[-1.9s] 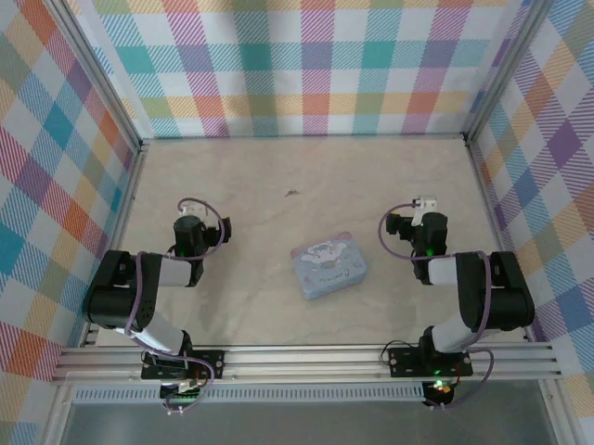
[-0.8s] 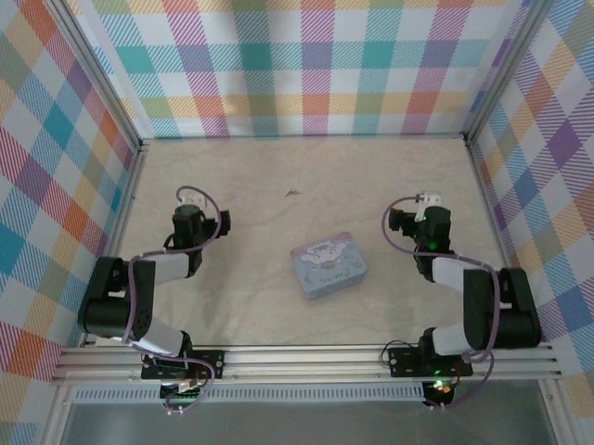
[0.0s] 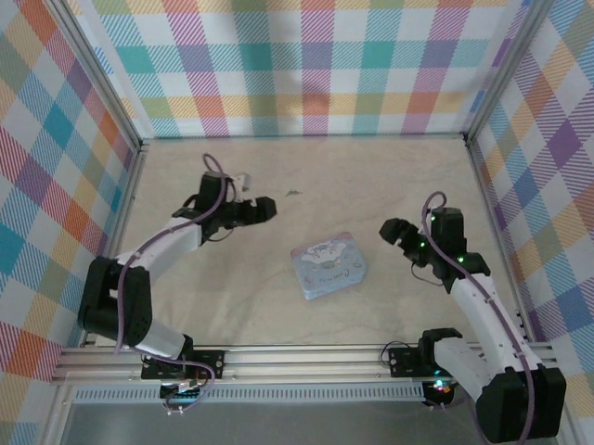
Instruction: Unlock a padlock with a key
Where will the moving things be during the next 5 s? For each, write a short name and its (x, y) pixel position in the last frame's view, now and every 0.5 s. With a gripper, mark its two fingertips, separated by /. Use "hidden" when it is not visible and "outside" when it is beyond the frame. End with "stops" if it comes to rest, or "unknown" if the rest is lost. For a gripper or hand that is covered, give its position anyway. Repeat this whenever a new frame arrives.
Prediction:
light blue tin box: (329, 266) (328, 266) (321, 263) (312, 259) (302, 255) (300, 254) (301, 256) (296, 255) (293, 247) (305, 238) (316, 235)
small blue padlock: hidden hidden hidden hidden hidden hidden (280, 271) (283, 274) (290, 271) (306, 262) (317, 259)
robot's left gripper: (254, 207)/(275, 205) (300, 237)/(316, 241) (291, 253)/(304, 256) (281, 266)/(294, 268) (285, 269)/(300, 270) (257, 235)/(281, 236) (275, 218)/(295, 220) (270, 232)/(286, 233) (258, 240)/(271, 239) (274, 237)/(285, 236) (289, 232)/(300, 231)
robot's right gripper: (386, 226)/(405, 240) (357, 266)/(374, 280) (340, 247)/(355, 260) (301, 220)/(316, 230) (297, 217)/(316, 224) (320, 224)/(341, 231) (327, 263)/(346, 272) (315, 255)/(330, 264) (307, 234)/(320, 239) (320, 223)/(333, 228) (334, 218)/(347, 223)

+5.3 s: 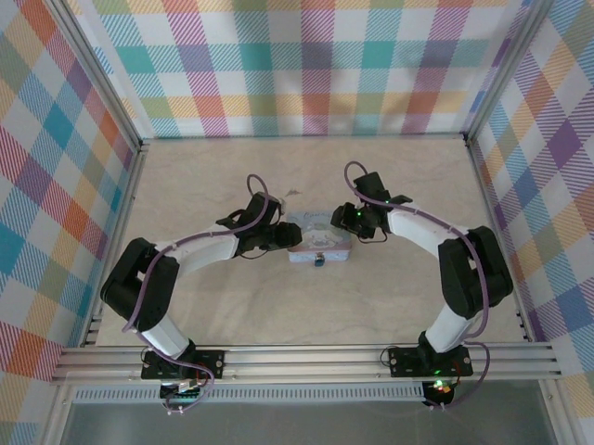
robot's left gripper: (290, 235)/(301, 234) (282, 227)/(300, 226) (276, 209)/(295, 207) (289, 191)/(302, 190) (287, 189)/(301, 188) (288, 192)/(300, 191) (288, 191)/(292, 190) (289, 189)/(289, 189) (285, 167)/(292, 167) (287, 183)/(304, 182) (291, 183)/(302, 182)
robot's right gripper: (335, 220)/(349, 225) (336, 223)/(352, 230) (335, 234)/(350, 241) (345, 226)/(363, 233) (356, 243)/(374, 250) (359, 247)/(376, 255) stops

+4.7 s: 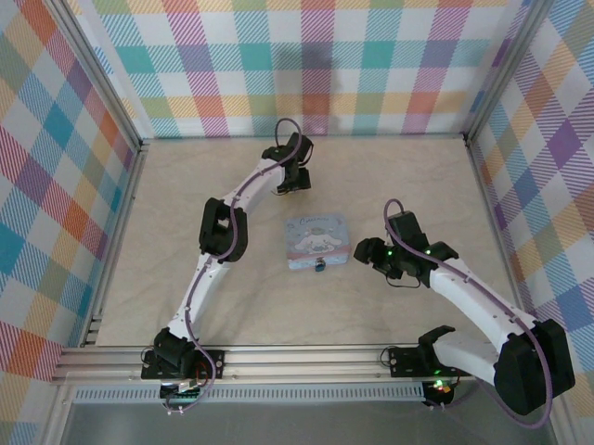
small silver keys on a ring: (293, 193) (294, 193) (294, 193) hidden hidden (294, 170) (303, 182) (315, 198) (323, 208) hidden hidden
robot's left gripper: (288, 182)/(303, 181) (292, 183)/(299, 183) (290, 184)/(295, 184) (290, 186)/(296, 186) (293, 188)/(293, 188) (292, 164)/(293, 164) (300, 165)/(300, 165) (320, 189)/(320, 189) (328, 198)/(329, 198) stops
robot's right gripper: (360, 250)/(376, 259) (360, 252)/(376, 260) (360, 254)/(376, 262) (360, 254)/(376, 263) (360, 255)/(375, 263) (356, 249)/(372, 256) (347, 212)/(359, 212) (331, 211)/(339, 204) (323, 213)/(330, 204) (318, 214)/(327, 204) (322, 209)/(328, 203)

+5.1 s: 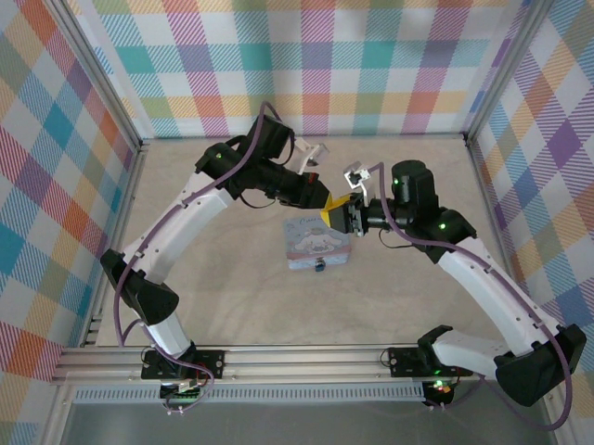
small silver keys on a ring: hidden hidden (342, 294) (342, 294) (342, 294) (342, 294) (342, 294) hidden (342, 261) (331, 231) (326, 230)
robot's left gripper: (331, 201)/(331, 201) (332, 203)/(333, 203) (333, 204)/(333, 204) (302, 234)/(313, 237) (282, 247)/(295, 248) (277, 261)/(290, 261) (275, 269)/(288, 268) (277, 270)/(288, 269) (282, 250)/(296, 249) (301, 211)/(315, 211) (313, 210)/(323, 210)
robot's right gripper: (323, 209)/(328, 204) (325, 210)/(329, 206) (326, 211)/(332, 205) (351, 246)/(362, 244) (351, 294)/(366, 295) (344, 294)/(358, 295) (346, 295)/(353, 296) (345, 288)/(345, 288) (349, 255)/(350, 255) (335, 229)/(336, 228) (330, 226)/(330, 225)

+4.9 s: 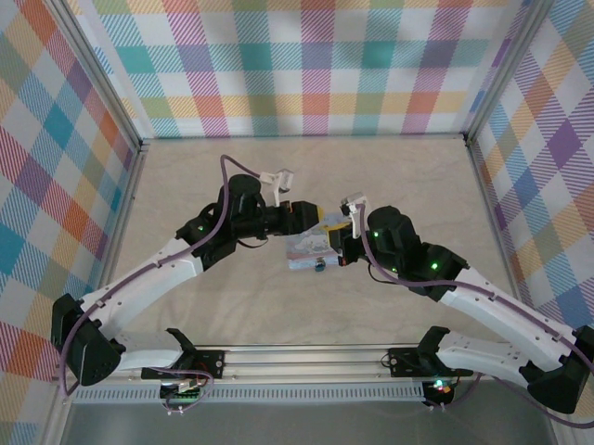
robot's left gripper: (312, 209)/(323, 210) (318, 214)/(323, 214) (320, 217)/(322, 217) (322, 217)/(322, 217) (324, 224)/(324, 224) (330, 227)/(330, 227) (332, 220)/(332, 220) stops
robot's right gripper: (330, 226)/(331, 226) (329, 224)/(330, 224) (331, 223)/(331, 222) (327, 224)/(337, 220) (341, 213)/(350, 211) (332, 221)/(338, 219) (333, 225)/(337, 223) (335, 226)/(337, 224) stops

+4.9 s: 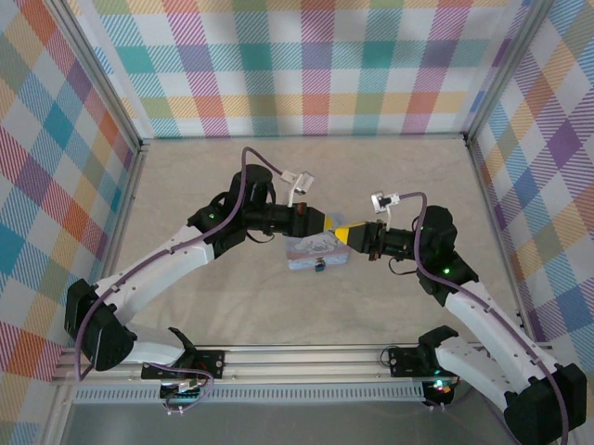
light blue tin box: (316, 242) (316, 242) (316, 242) (316, 242) (316, 242) (313, 237) (310, 233) (311, 232) (312, 231) (316, 229) (318, 227)
small blue padlock: (319, 265) (319, 265) (319, 265) (319, 265) (319, 265) (313, 259) (308, 255) (308, 255) (307, 255) (311, 252) (320, 251)
small silver keys on a ring: (333, 233) (334, 232) (349, 222) hidden hidden hidden hidden hidden hidden hidden hidden
robot's left gripper: (332, 218)/(332, 218) (328, 215)/(335, 216) (292, 232)/(310, 233) (280, 246)/(303, 244) (285, 233)/(307, 231) (287, 221)/(309, 217) (275, 214)/(299, 208) (259, 234)/(286, 230) (288, 252)/(313, 256) (302, 249)/(327, 259) (319, 249)/(339, 262)
robot's right gripper: (337, 227)/(337, 227) (338, 227)/(339, 227) (354, 218)/(355, 218) (376, 227)/(377, 227) (364, 236)/(364, 236) (354, 235)/(355, 235) (350, 232)/(351, 232) (365, 217)/(366, 218) (355, 190)/(355, 190) (347, 193)/(347, 193) (343, 195)/(344, 195)

